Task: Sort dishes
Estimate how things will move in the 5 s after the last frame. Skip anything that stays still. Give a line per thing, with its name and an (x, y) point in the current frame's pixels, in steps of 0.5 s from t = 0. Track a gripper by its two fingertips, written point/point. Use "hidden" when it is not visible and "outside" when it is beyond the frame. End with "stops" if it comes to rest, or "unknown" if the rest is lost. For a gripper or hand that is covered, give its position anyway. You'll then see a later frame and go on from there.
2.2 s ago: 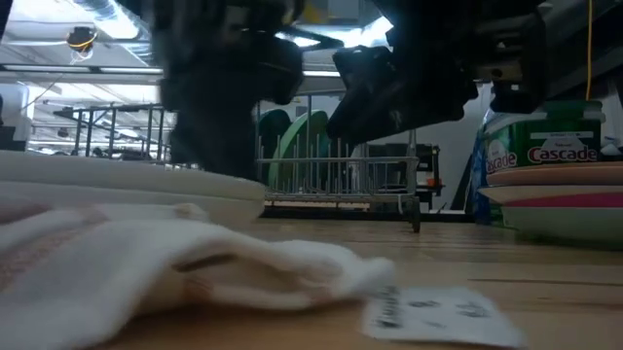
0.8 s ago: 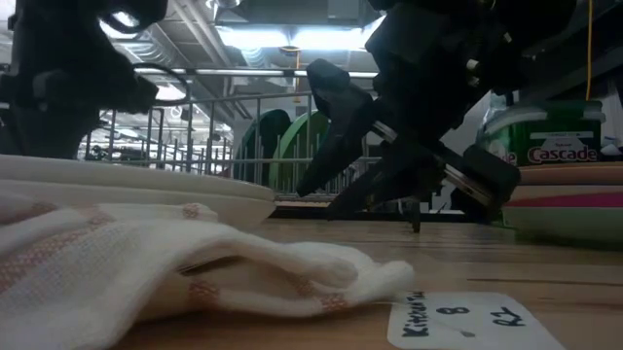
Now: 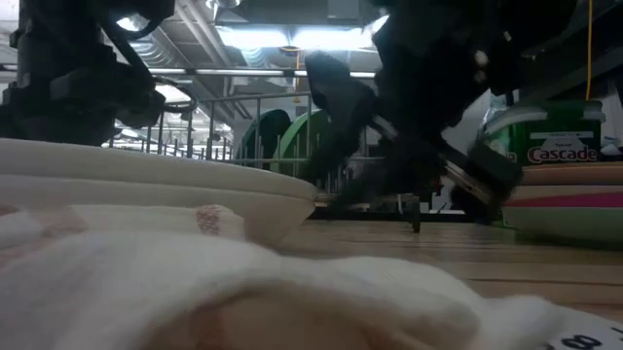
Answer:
white plate: (125, 178) (130, 178) (135, 177) (139, 176) (141, 175) (142, 173) (147, 166) (156, 143) (169, 112) (171, 106) (170, 106)
white plate: (125, 213) (130, 214) (135, 216) (139, 217) (140, 217) (142, 217) (144, 217) (147, 217) (149, 217) (147, 218) (144, 219)
left gripper: (63, 199)/(49, 199) (45, 188)/(32, 196) (26, 177)/(15, 192) (16, 169)/(6, 189) (19, 165)/(7, 187) (23, 162)/(9, 185) (32, 160)/(17, 185) (34, 157)/(19, 181) (38, 152)/(23, 178) stops
right gripper: (294, 190)/(320, 218) (294, 191)/(322, 220) (295, 192)/(324, 222) (295, 193)/(326, 224) (296, 193)/(327, 224) (297, 193)/(328, 224) (298, 193)/(330, 225) (301, 190)/(332, 224) (304, 190)/(335, 224) (307, 186)/(335, 222) (309, 181)/(333, 219)

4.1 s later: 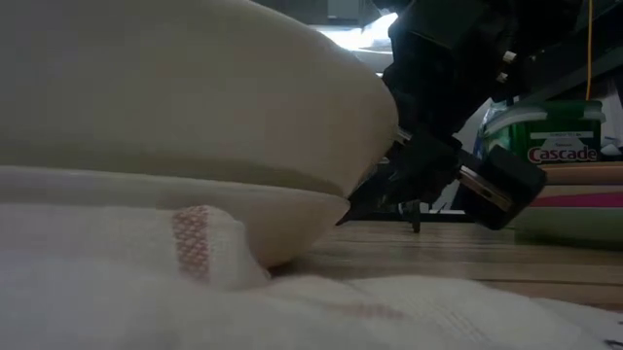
white plate: (172, 105) (171, 106) (170, 106) (168, 107) (173, 104) (177, 102) (181, 99) (179, 98) (176, 96) (190, 101) (179, 85)
white towel with red stripes: (225, 294) (226, 293) (227, 292) (228, 291) (228, 290) (229, 290) (230, 290) (231, 289) (231, 289) (219, 280) (219, 280)
left gripper: (39, 151)/(24, 177) (39, 151)/(24, 177) (39, 151)/(24, 177) (39, 151)/(24, 177) (44, 151)/(24, 179) (49, 151)/(24, 181) (54, 151)/(24, 183) (62, 128)/(37, 155) (70, 106)/(49, 128) (122, 73)/(97, 87) (127, 53)/(107, 63)
right gripper: (305, 190)/(336, 225) (307, 185)/(334, 221) (309, 180)/(333, 218) (311, 175)/(331, 215) (316, 161)/(333, 193) (321, 148)/(335, 171) (326, 134)/(337, 149) (305, 104)/(312, 120) (283, 74)/(288, 90) (238, 21)/(237, 35) (219, 0)/(214, 0)

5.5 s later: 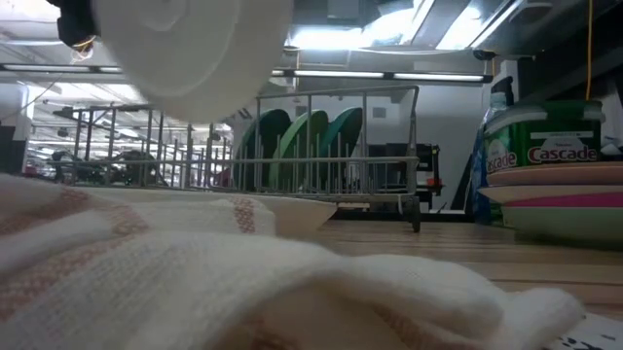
white plate: (193, 24) (306, 10) (435, 14) (455, 52) (425, 63) (408, 74) (388, 112) (379, 131) (374, 140) (370, 150) (370, 150)
left gripper: (131, 41)/(115, 41) (142, 42)/(127, 37) (144, 42)/(128, 37) stops
right gripper: outside outside outside (442, 8)/(432, 16) (425, 6)/(418, 11) (414, 34)/(415, 40) (399, 62)/(406, 71) (391, 82)/(400, 94) (384, 95)/(395, 105) (378, 109)/(389, 116) (377, 109)/(389, 116)

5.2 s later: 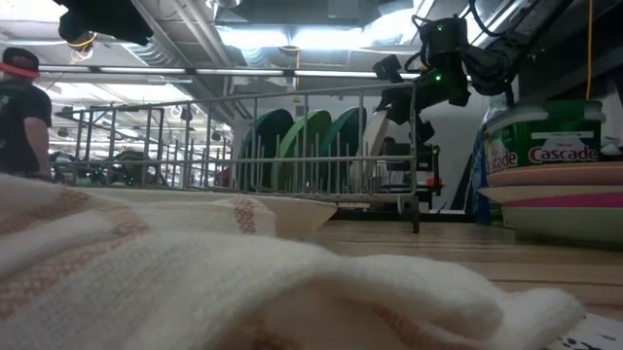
left gripper: (147, 46)/(131, 40) (147, 46)/(131, 40) (147, 47)/(131, 41) (148, 48)/(132, 42) (148, 49)/(132, 43) (148, 49)/(132, 43) (148, 49)/(132, 43) (151, 48)/(135, 42) (158, 47)/(142, 41) (165, 46)/(149, 40) (155, 78)/(141, 72)
right gripper: (377, 109)/(388, 117) (373, 114)/(385, 122) (376, 114)/(386, 120) (374, 116)/(385, 125) (374, 118)/(385, 128) (381, 112)/(391, 122) (388, 107)/(397, 116) (394, 94)/(402, 104) (398, 70)/(408, 82) (402, 46)/(414, 61) (400, 23)/(412, 38)

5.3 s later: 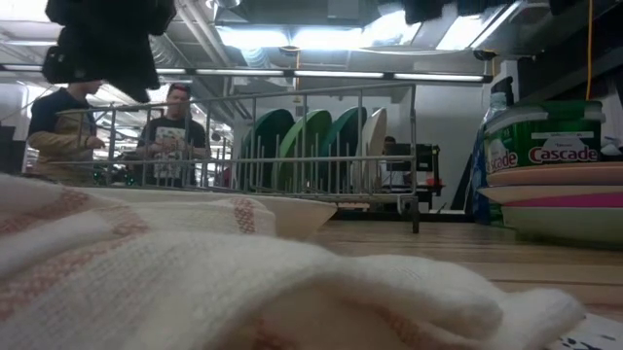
white plate: (148, 218) (148, 218) (148, 218) (148, 218) (151, 218) (158, 218) (166, 219) (178, 220) (194, 219) (200, 206) (194, 196)
white towel with red stripes: (219, 280) (219, 280) (219, 280) (219, 280) (220, 280) (224, 280) (227, 281) (230, 281) (232, 283) (233, 285) (223, 287)
left gripper: (146, 102)/(134, 95) (108, 137)/(90, 133) (76, 175)/(52, 173) (56, 201)/(29, 202) (54, 205)/(26, 208) (68, 206)/(36, 212) (81, 207)/(47, 216) (100, 208)/(59, 219) (123, 203)/(78, 212) (149, 176)/(105, 185) (160, 152)/(117, 164)
right gripper: (397, 10)/(409, 23) (374, 81)/(391, 90) (360, 124)/(381, 131) (362, 124)/(384, 131) (365, 123)/(387, 131) (367, 125)/(390, 132) (369, 126)/(392, 133) (370, 127)/(393, 134) (370, 127)/(393, 134) (370, 127)/(393, 134) (367, 122)/(389, 129)

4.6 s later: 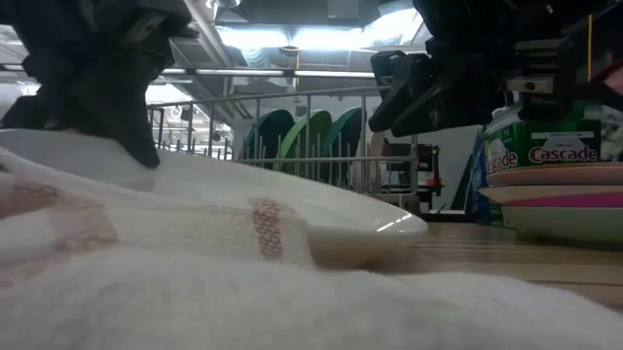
white plate: (200, 201) (193, 194) (170, 163) (189, 108) (207, 54) (228, 14) (212, 21) (203, 61) (200, 70) (196, 65) (193, 67)
white towel with red stripes: (233, 285) (220, 288) (198, 294) stops
left gripper: (156, 167)/(112, 177) (162, 149)/(119, 161) (170, 97)/(131, 109) outside outside outside outside (187, 3)/(195, 0) (183, 19)/(196, 12) (184, 19)/(198, 10) (192, 25)/(205, 16)
right gripper: (370, 127)/(393, 134) (366, 121)/(388, 127) (347, 97)/(366, 102) outside outside outside outside outside outside outside outside

